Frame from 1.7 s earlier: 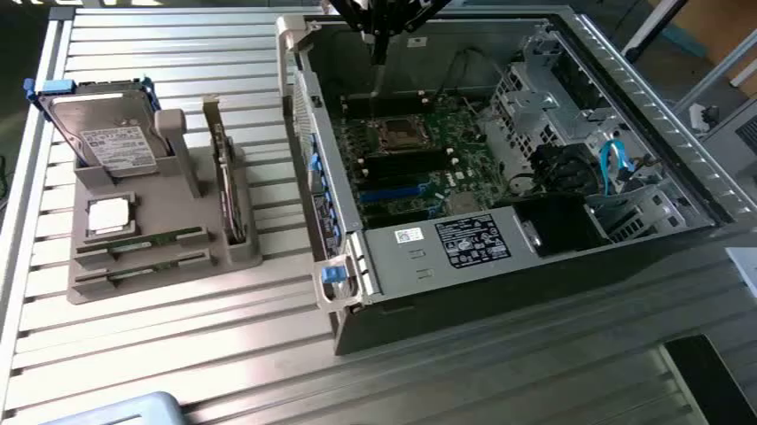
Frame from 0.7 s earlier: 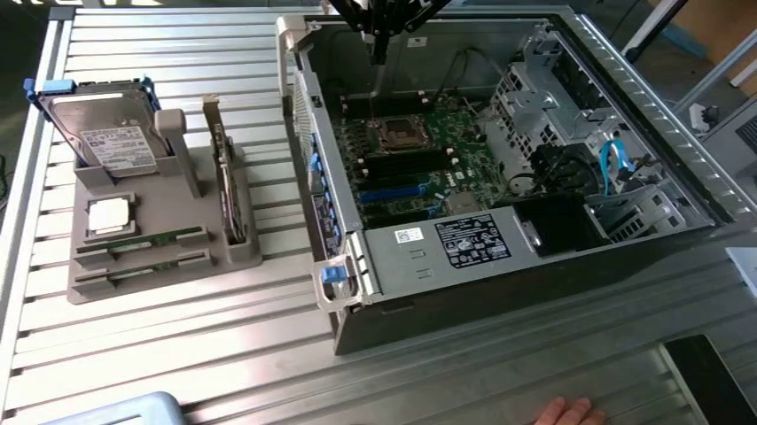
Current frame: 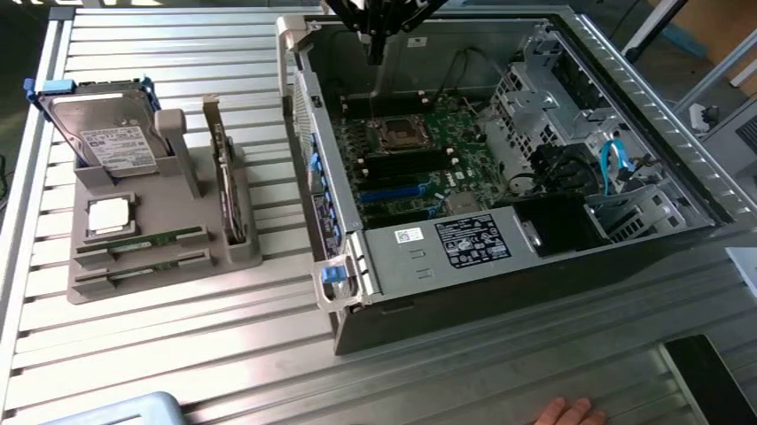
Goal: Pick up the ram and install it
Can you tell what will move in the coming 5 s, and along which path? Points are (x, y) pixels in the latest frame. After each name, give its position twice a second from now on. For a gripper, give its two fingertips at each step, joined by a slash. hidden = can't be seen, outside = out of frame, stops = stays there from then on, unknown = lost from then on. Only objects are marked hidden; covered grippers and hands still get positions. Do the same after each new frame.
black robot gripper: (371, 64)/(378, 64) (368, 64)/(375, 64) (364, 65)/(371, 65) (360, 65)/(367, 65) (355, 65)/(362, 65) (348, 65)/(355, 65) (339, 66)/(347, 66) (330, 66)/(338, 66) (321, 67)/(329, 67) (313, 67)/(321, 67) (306, 68)/(314, 68)

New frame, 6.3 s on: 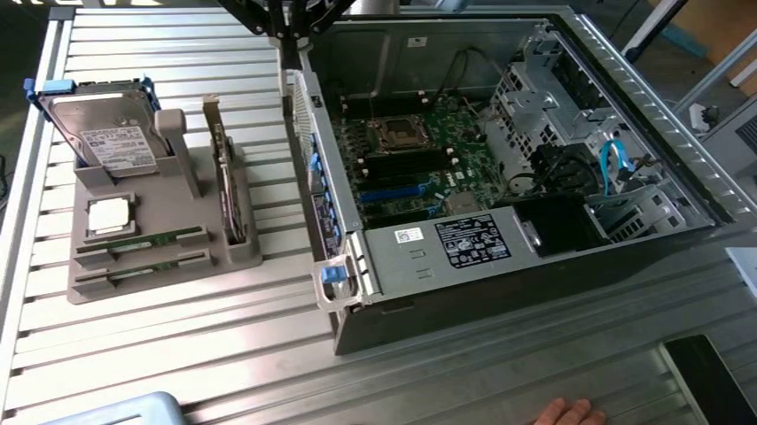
black robot gripper: (287, 68)/(296, 68) (279, 69)/(287, 69) (270, 70)/(278, 70) (261, 71)/(269, 71) (250, 71)/(259, 71) (239, 72)/(248, 72) (226, 73)/(235, 73) (211, 74)/(221, 74) (195, 75)/(205, 75) (179, 76)/(189, 76) (163, 77)/(173, 77)

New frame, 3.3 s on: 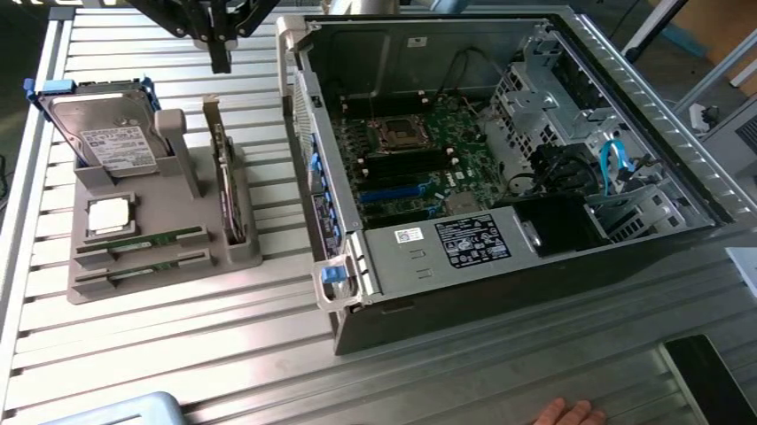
black robot gripper: (218, 73)/(227, 73) (201, 74)/(211, 74) (185, 76)/(195, 76) (169, 77)/(179, 77) (154, 78)/(165, 78) (143, 80)/(153, 79) (131, 81)/(142, 80) (120, 82)/(131, 81) (109, 84)/(119, 82) (106, 87)/(117, 86) (105, 91)/(117, 90)

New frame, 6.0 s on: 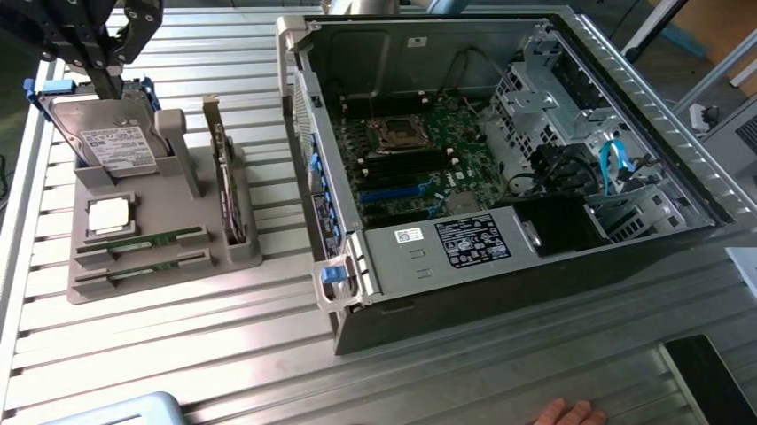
black robot gripper: (104, 99)/(116, 98) (104, 102)/(116, 101) (103, 105)/(116, 104) (103, 108)/(116, 106) (103, 111)/(116, 110) (103, 116)/(116, 115) (103, 117)/(116, 116) (103, 119)/(116, 118) (103, 123)/(117, 122) stops

